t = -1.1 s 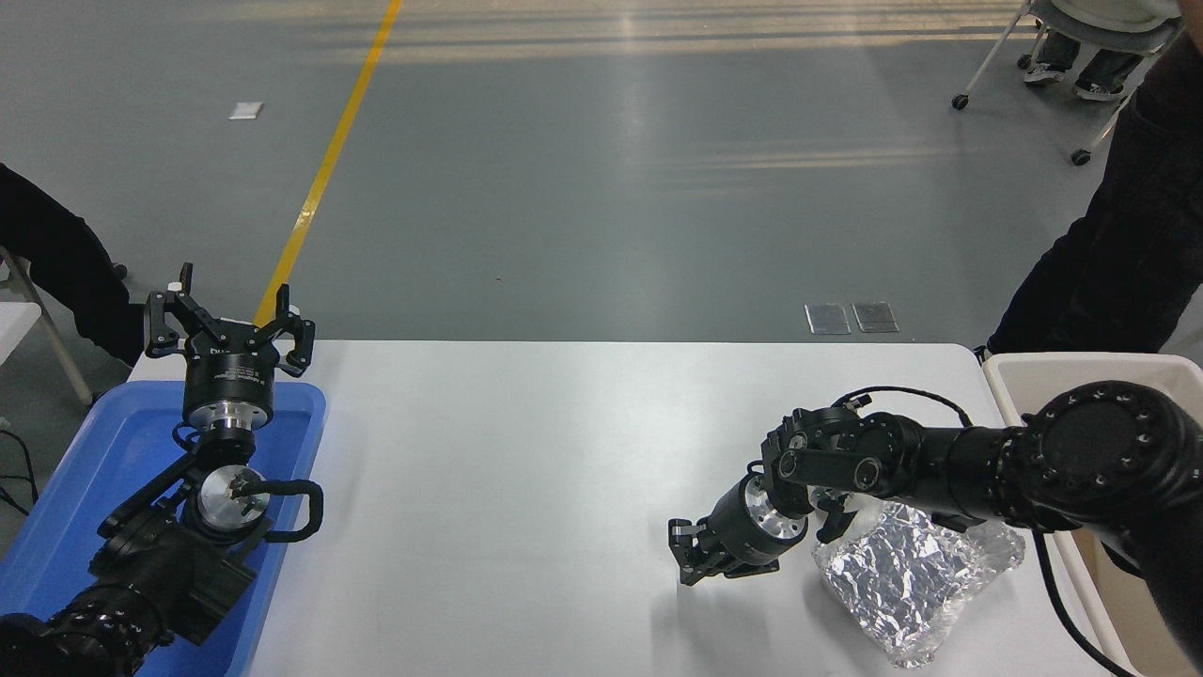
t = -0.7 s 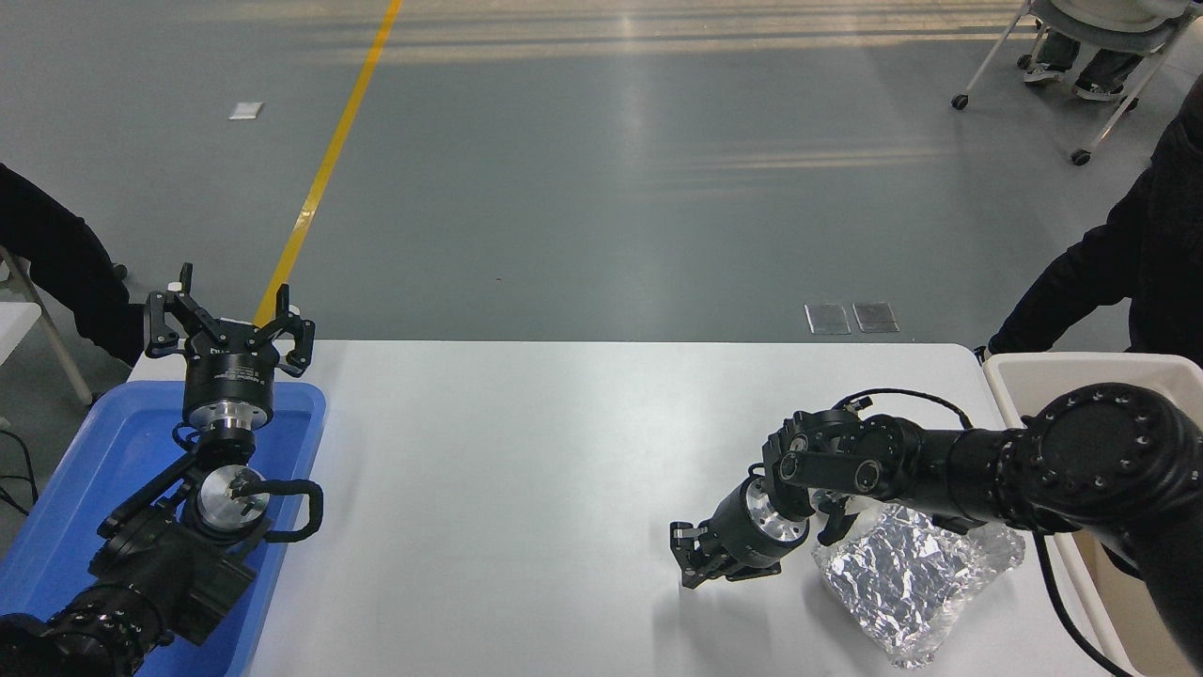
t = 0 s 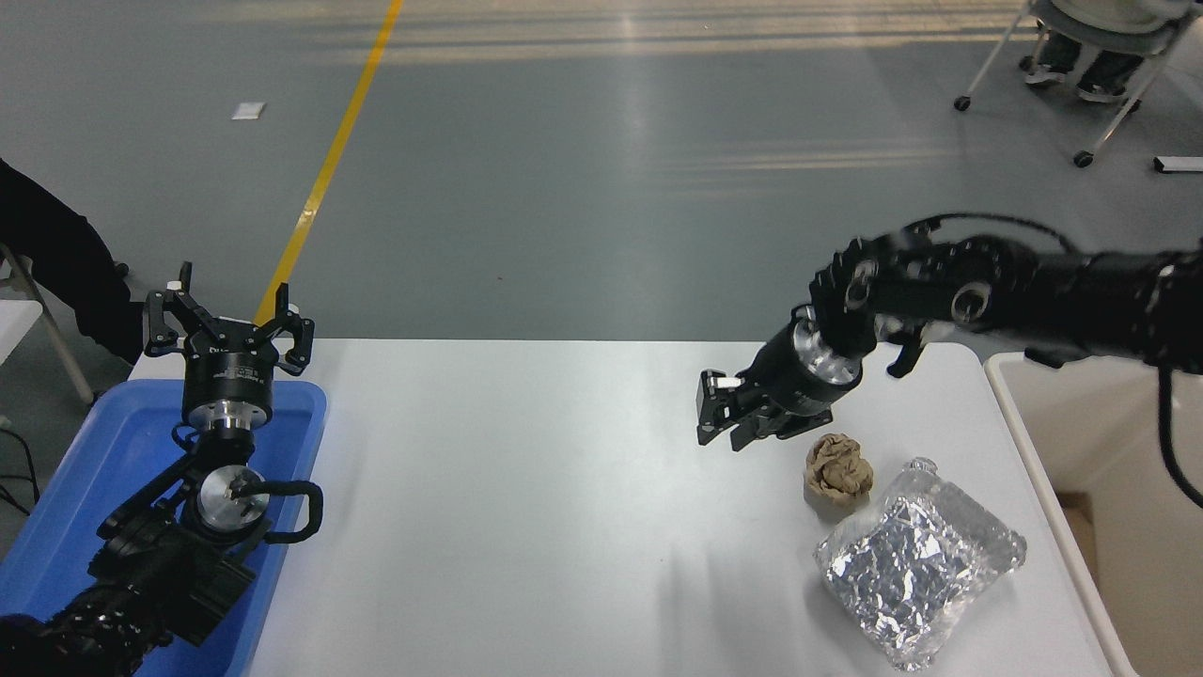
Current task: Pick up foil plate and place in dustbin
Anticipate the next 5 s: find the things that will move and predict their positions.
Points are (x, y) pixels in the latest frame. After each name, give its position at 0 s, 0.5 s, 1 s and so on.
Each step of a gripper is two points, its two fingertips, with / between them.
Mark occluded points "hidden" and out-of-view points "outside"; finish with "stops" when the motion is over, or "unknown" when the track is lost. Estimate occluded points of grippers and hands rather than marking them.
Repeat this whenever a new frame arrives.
foil plate: (917, 562) (917, 562) (917, 562) (917, 562) (917, 562) (917, 562) (917, 562) (917, 562) (889, 523) (943, 506) (991, 416)
crumpled brown paper ball: (838, 470) (838, 470) (838, 470) (838, 470) (838, 470) (838, 470) (838, 470) (838, 470) (831, 423) (825, 414) (823, 414)
robot's right gripper: (683, 455)/(757, 467) (785, 251)/(870, 263) (934, 258)/(1037, 249) (1005, 307)/(1114, 286) (1005, 351)/(1109, 332) (969, 425)/(1057, 415) (943, 485)/(1021, 473) (945, 506)/(980, 500) (960, 504)/(960, 504) (1028, 476)/(1028, 476) (1102, 393)/(1102, 393)

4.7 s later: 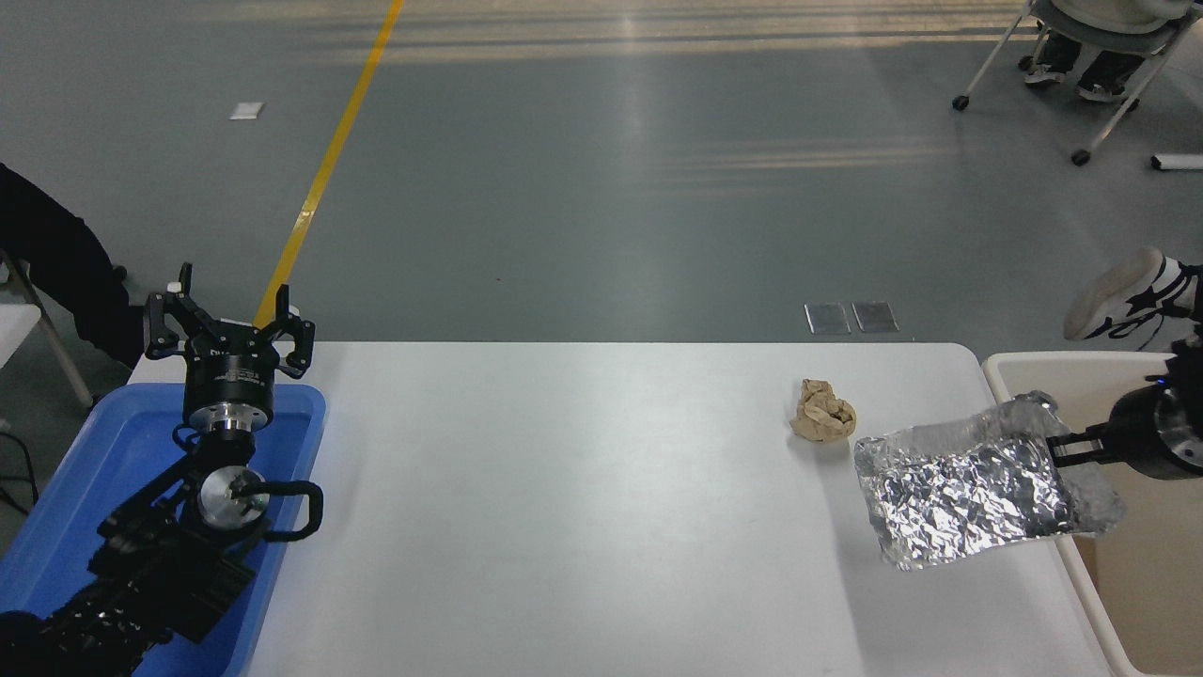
foil plate: (981, 483) (997, 369) (1024, 313) (1112, 281) (1172, 124) (1150, 409) (1141, 480) (1145, 484) (1151, 494) (1156, 502) hidden
robot's right gripper: (1068, 453)/(1068, 453) (1116, 329)/(1116, 329) (1163, 263)/(1163, 263) outside outside outside outside outside outside outside outside

